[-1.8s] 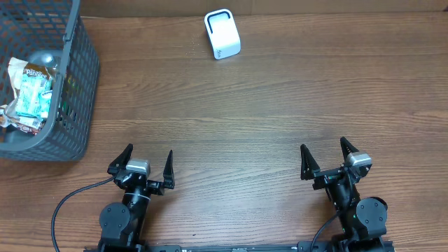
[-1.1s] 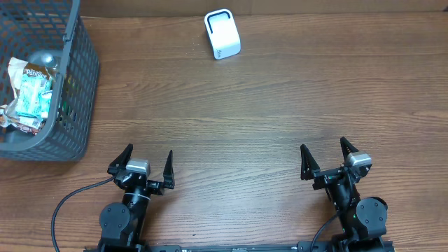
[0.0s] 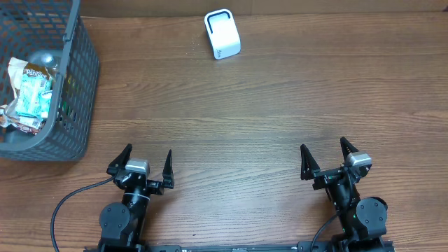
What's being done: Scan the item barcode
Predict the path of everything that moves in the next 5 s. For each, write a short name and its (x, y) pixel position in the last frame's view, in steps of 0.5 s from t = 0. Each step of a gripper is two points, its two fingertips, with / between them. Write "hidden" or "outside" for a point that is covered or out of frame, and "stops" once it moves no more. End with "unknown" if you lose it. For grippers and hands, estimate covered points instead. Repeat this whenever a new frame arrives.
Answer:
robot's left gripper: (132, 145)/(169, 150) (123, 143)/(162, 147) (89, 125)/(140, 126) (109, 78)/(155, 77) (12, 73)/(57, 53) outside/(32, 72) (22, 105)/(56, 89) (41, 112)/(72, 99) (48, 117)/(78, 104) (52, 119)/(80, 108) (54, 115)/(73, 108)

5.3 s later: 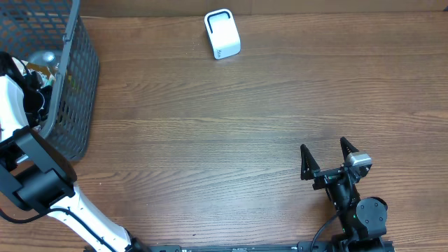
green-lidded jar: hidden hidden hidden hidden hidden (43, 113) (24, 88) hidden hidden (227, 120) (230, 131)
small teal tissue pack: hidden hidden hidden hidden hidden hidden hidden hidden (146, 65) (205, 113) (218, 135)
robot's left gripper: (49, 121)/(68, 111) (41, 124)/(64, 113) (40, 126)/(69, 109) (44, 123)/(70, 113) (46, 124)/(75, 109) (49, 122)/(70, 112) (5, 85)/(30, 73) (21, 49)/(48, 38) (148, 40)/(174, 39) (212, 102)/(235, 108) (219, 123)/(240, 129)

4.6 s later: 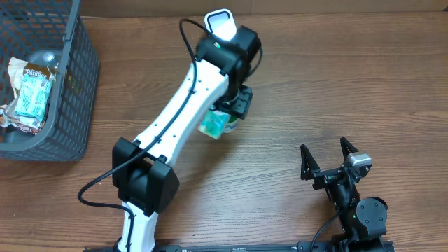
green-lidded jar: (227, 120) (230, 134) (240, 127) (247, 127) (254, 128) (252, 132) (250, 134) (249, 134) (248, 134) (256, 135) (263, 136)
small teal tissue pack: (214, 122) (219, 138) (202, 154) (199, 157) (199, 157) (199, 157) (199, 157) (199, 157) (199, 157) hidden (199, 157)
robot's left gripper: (217, 107)/(239, 114) (220, 122)/(241, 128) (230, 114)/(251, 120) (240, 118)/(262, 120) (241, 124)/(261, 117) (238, 130)/(258, 124) (232, 133)/(263, 124) (232, 128)/(264, 130) (240, 126)/(257, 133) (250, 126)/(267, 132) (247, 126)/(277, 139)

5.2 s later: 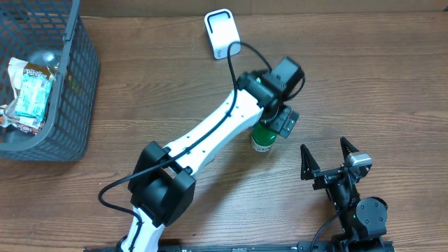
small teal tissue pack: (199, 157) (199, 157) (199, 157) (211, 159) (223, 160) (224, 159) (224, 159) (224, 159) (224, 160) hidden hidden
robot's left gripper: (253, 111)/(284, 126) (213, 108)/(214, 109) (190, 153)/(190, 153) (192, 165)/(194, 165) (216, 166)/(221, 166) (223, 140)/(232, 142) (210, 150)/(220, 154) (215, 154)/(225, 158) (220, 156)/(220, 156) (208, 133)/(208, 134) (203, 137)/(203, 138)

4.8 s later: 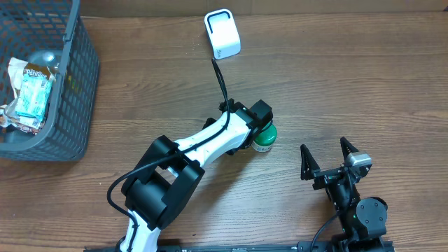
small teal tissue pack: hidden hidden hidden (202, 129) (200, 131) (200, 133) (203, 134) (205, 136) hidden hidden (206, 142)
robot's left gripper: (204, 137)/(204, 137) (203, 137)/(204, 138) (204, 142)/(205, 143) (201, 135)/(202, 135) (197, 131)/(197, 131) (199, 134)/(200, 135) (199, 136)/(202, 137) (200, 138)/(206, 140) (202, 132)/(213, 137) (199, 129)/(221, 138) (200, 131)/(222, 140)

